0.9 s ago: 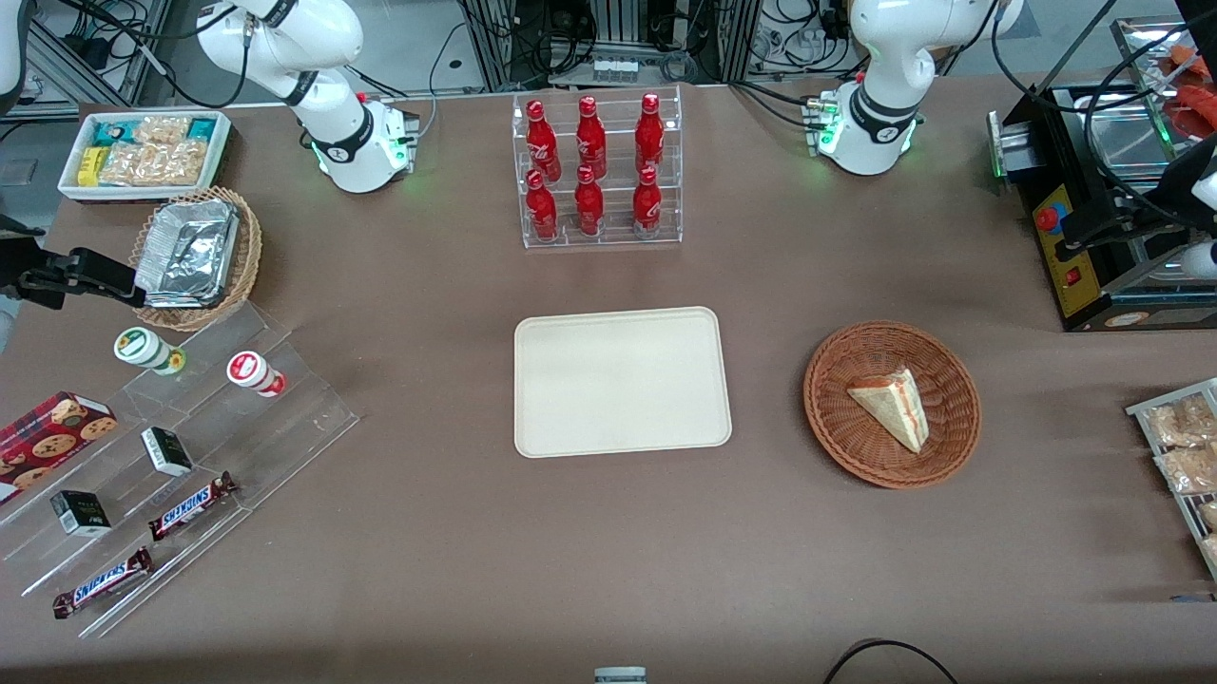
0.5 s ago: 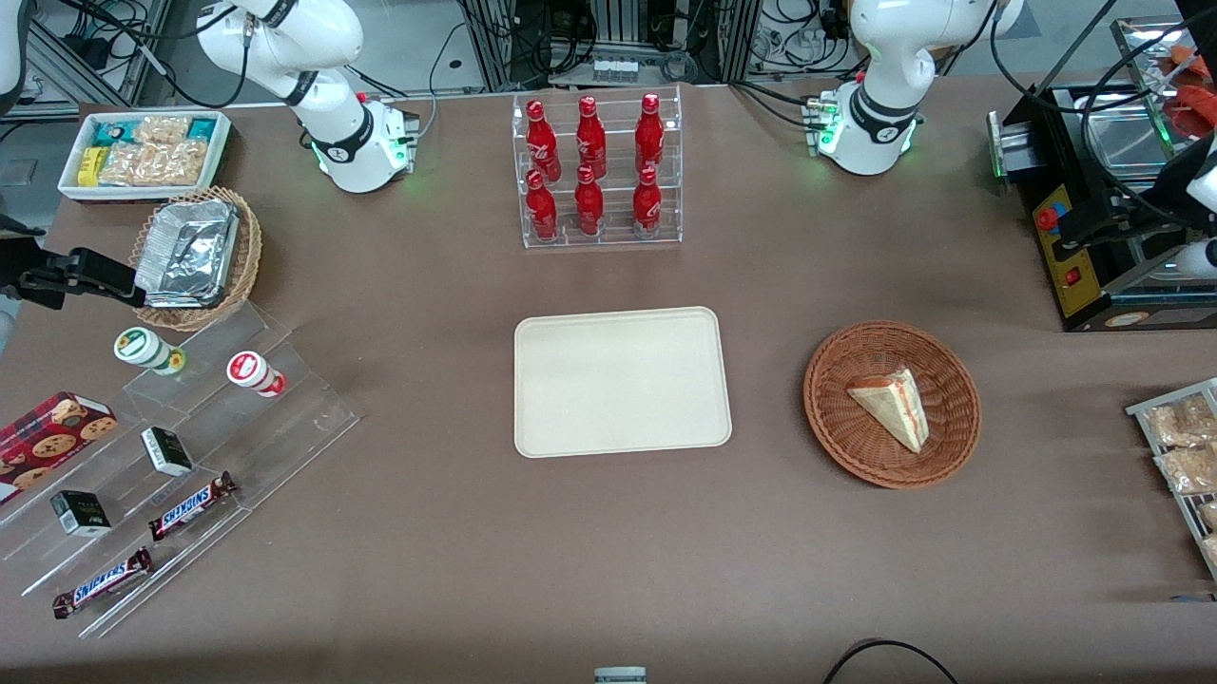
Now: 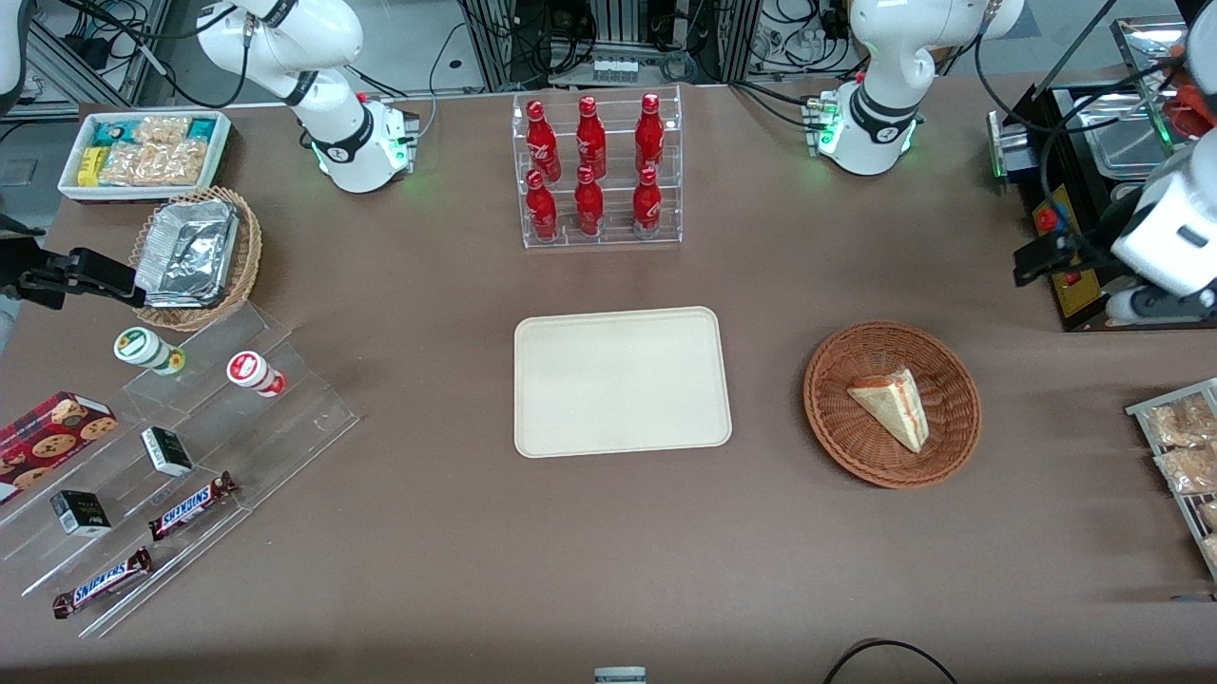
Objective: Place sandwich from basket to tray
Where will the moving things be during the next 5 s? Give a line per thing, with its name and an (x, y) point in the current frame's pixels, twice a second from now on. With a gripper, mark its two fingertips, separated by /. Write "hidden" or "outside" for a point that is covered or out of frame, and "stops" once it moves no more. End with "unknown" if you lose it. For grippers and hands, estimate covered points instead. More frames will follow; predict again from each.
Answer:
triangular sandwich: (894, 407) (894, 407) (894, 407) (894, 407) (894, 407) (894, 407) (895, 408) (908, 408) (862, 396) (762, 385) (660, 378)
gripper: (1018, 281)/(1096, 276) (958, 350)/(1020, 335) (922, 385)/(968, 359) (889, 391)/(932, 365) (878, 391)/(920, 365) (874, 399)/(915, 373) (885, 401)/(903, 388) (904, 394)/(914, 387) (869, 380)/(878, 377) (757, 352)/(767, 350) (649, 351)/(658, 350)

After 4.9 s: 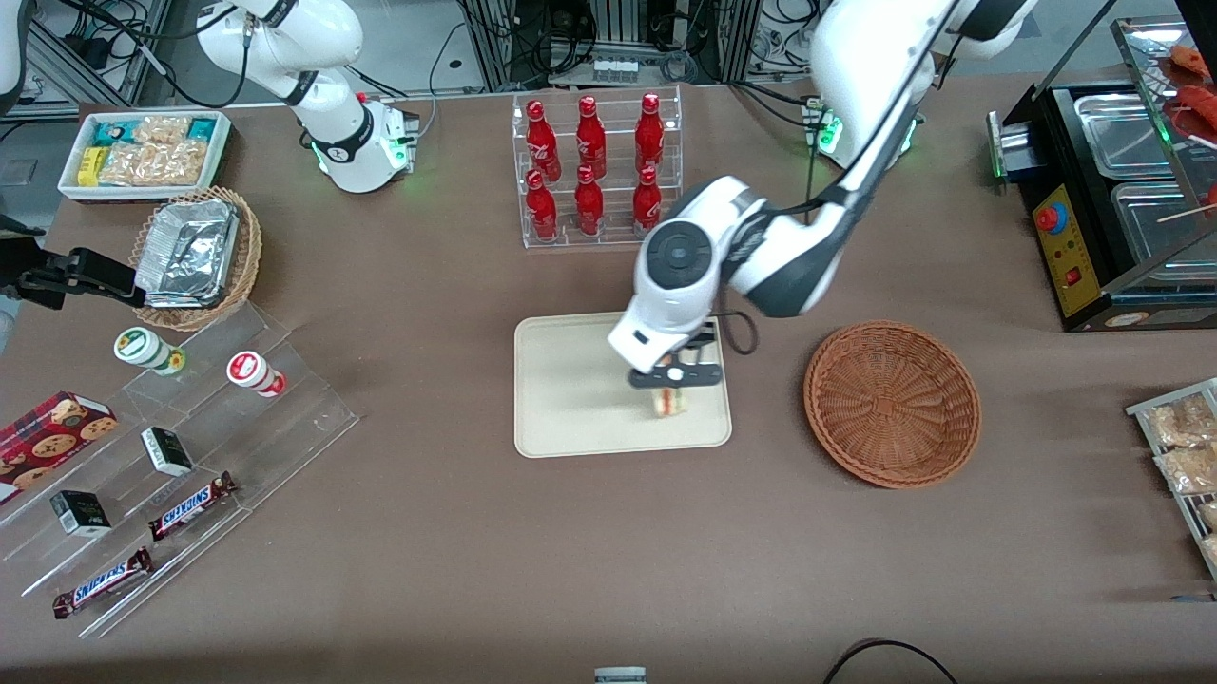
triangular sandwich: (666, 378) (627, 377) (614, 375) stops
gripper: (663, 351)/(672, 351) (611, 353)/(619, 353) (612, 355)/(621, 355) (596, 357)/(638, 357) (599, 343)/(658, 337) (751, 331)/(815, 307) (893, 304)/(959, 282) (984, 276)/(1059, 265) (1020, 266)/(1098, 260) (1028, 267)/(1110, 263) (1028, 292)/(1112, 290)

